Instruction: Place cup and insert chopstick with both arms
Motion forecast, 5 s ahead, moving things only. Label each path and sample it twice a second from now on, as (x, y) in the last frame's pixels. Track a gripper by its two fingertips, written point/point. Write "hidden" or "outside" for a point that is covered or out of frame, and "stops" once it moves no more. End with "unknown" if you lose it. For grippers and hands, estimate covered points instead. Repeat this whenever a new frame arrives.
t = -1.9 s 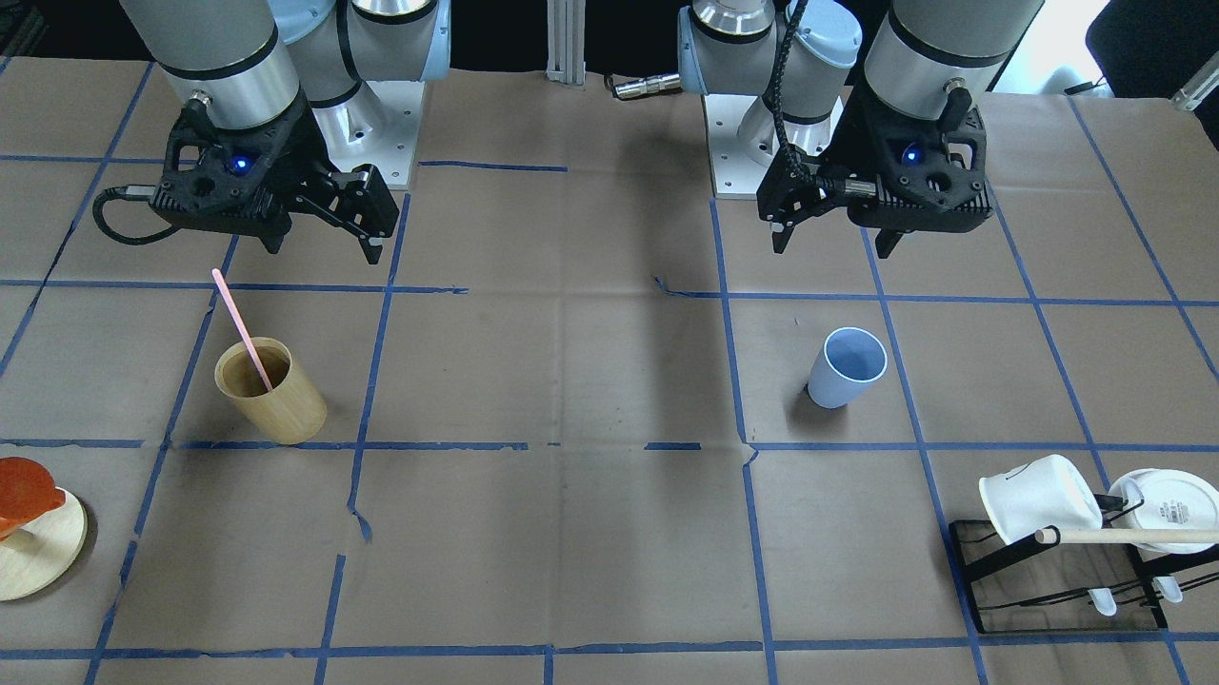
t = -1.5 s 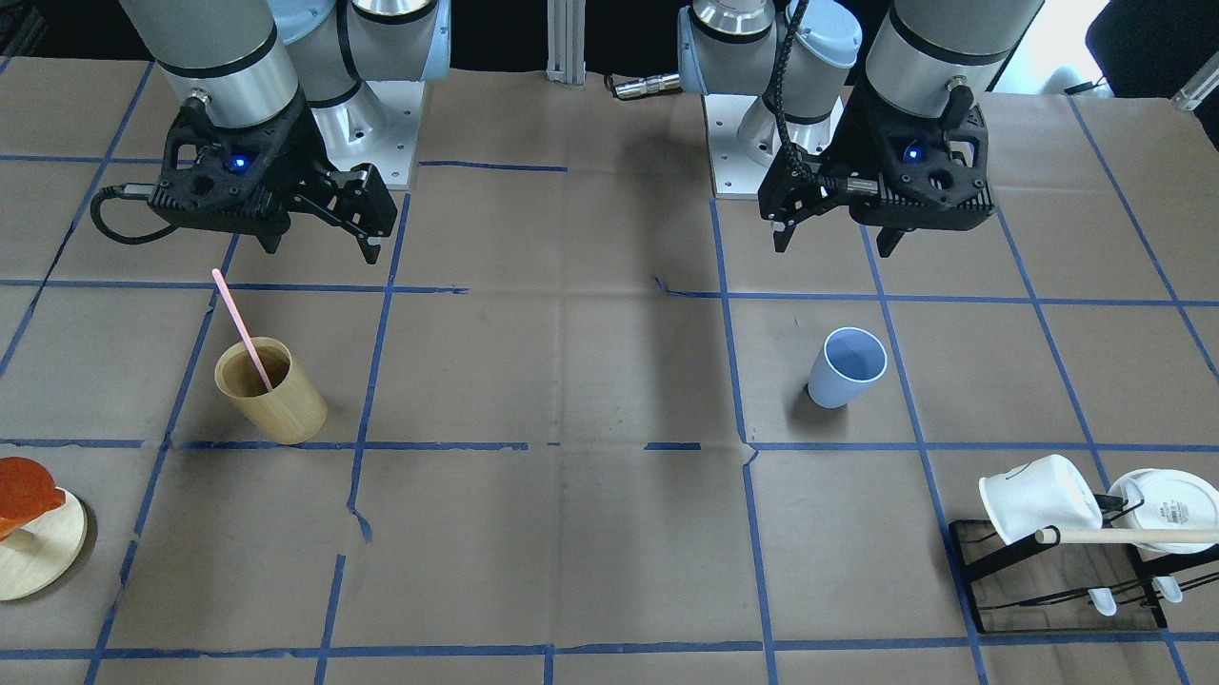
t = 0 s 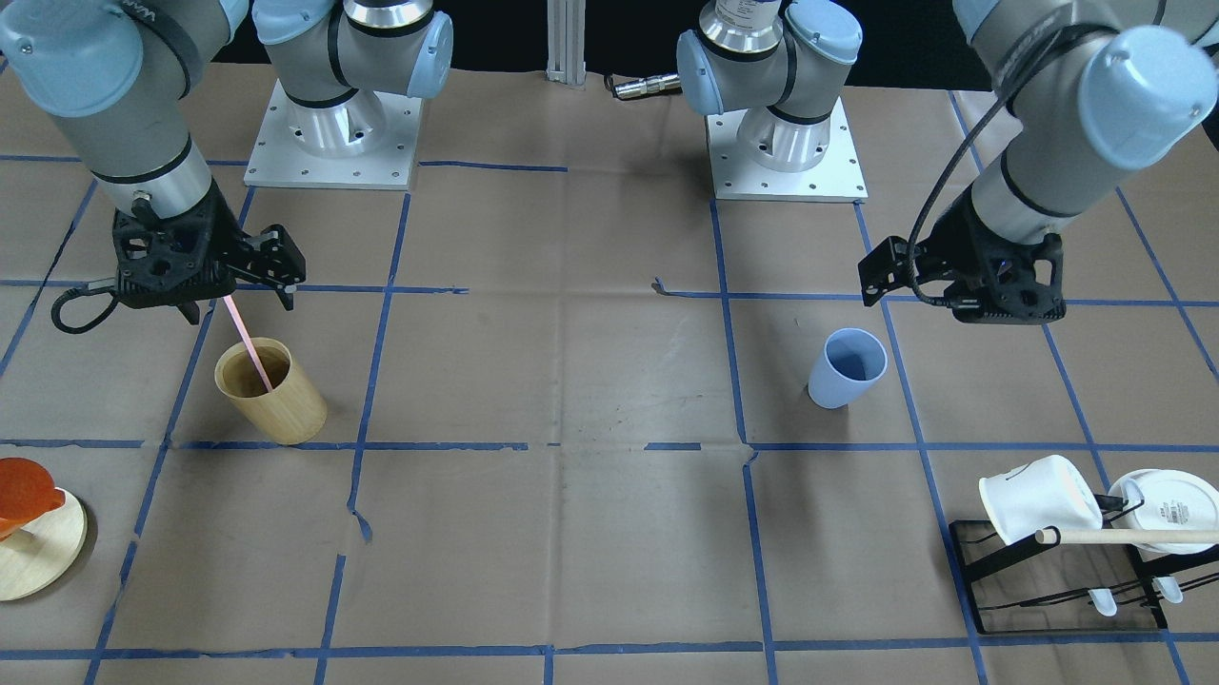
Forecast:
light blue cup: (846, 367) (846, 367) (846, 367) (845, 367) (842, 368) (833, 371) (727, 417) (647, 431) (586, 422) (558, 419) (558, 419)
pink chopstick: (250, 346) (250, 346) (250, 346) (249, 347) (248, 350) (247, 354) (238, 359) (225, 349) (209, 329) (216, 321) (242, 323)
tan wooden cup: (270, 390) (270, 390) (270, 390) (270, 390) (270, 390) (270, 390) (265, 391) (252, 399) (235, 410) stops
robot's left gripper: (937, 305)/(864, 303) (910, 333)/(843, 330) (903, 350)/(838, 349) (894, 359)/(836, 357) (866, 364)/(860, 364) (864, 378)/(861, 378) (788, 421)/(784, 422) (640, 419)/(636, 420) (589, 406)/(585, 407) (591, 410)/(582, 412) (632, 388)/(566, 398)
robot's right gripper: (284, 300)/(198, 312) (274, 297)/(192, 309) (273, 299)/(194, 311) (265, 304)/(207, 312) (245, 310)/(224, 313) (231, 313)/(223, 314) (225, 312)/(217, 313) (202, 296)/(193, 297) (188, 266)/(179, 266) (161, 226)/(152, 227) (195, 218)/(186, 219)

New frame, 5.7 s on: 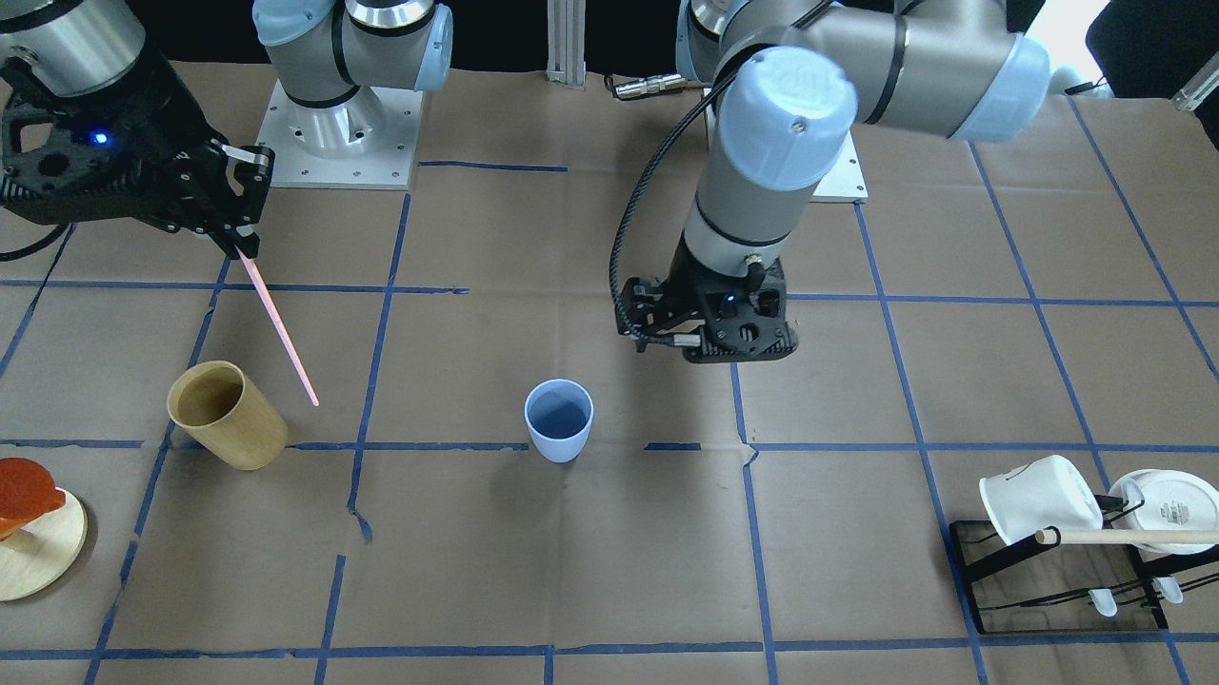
pink chopstick: (278, 325) (401, 333) (486, 331) (529, 330) (551, 329) (556, 351) (557, 368) (554, 377) stops
robot's left gripper: (785, 280)/(700, 276) (862, 250)/(775, 243) (875, 240)/(788, 233) (876, 237)/(789, 230) (877, 236)/(790, 229) stops
robot's right gripper: (300, 261)/(291, 262) (384, 264)/(375, 264) (476, 269)/(467, 269) (534, 267)/(526, 267) (546, 279)/(538, 278) (549, 295)/(541, 294) (550, 306)/(542, 306) (566, 314)/(521, 312) (559, 330)/(470, 329) (508, 308)/(414, 311) (401, 239)/(304, 240)

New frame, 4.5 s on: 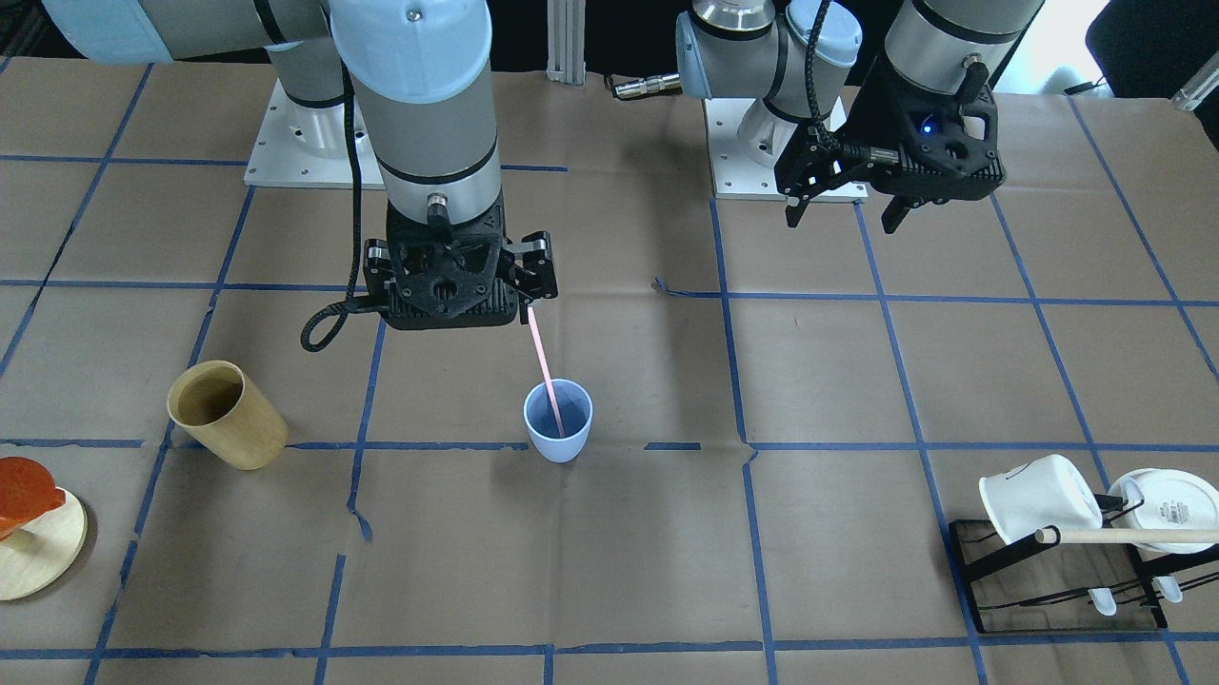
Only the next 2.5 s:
robot's right gripper: (506, 306)/(412, 310) (398, 237)/(301, 238) (334, 206)/(238, 202) (341, 188)/(246, 186) (350, 179)/(259, 175) (353, 183)/(264, 174)

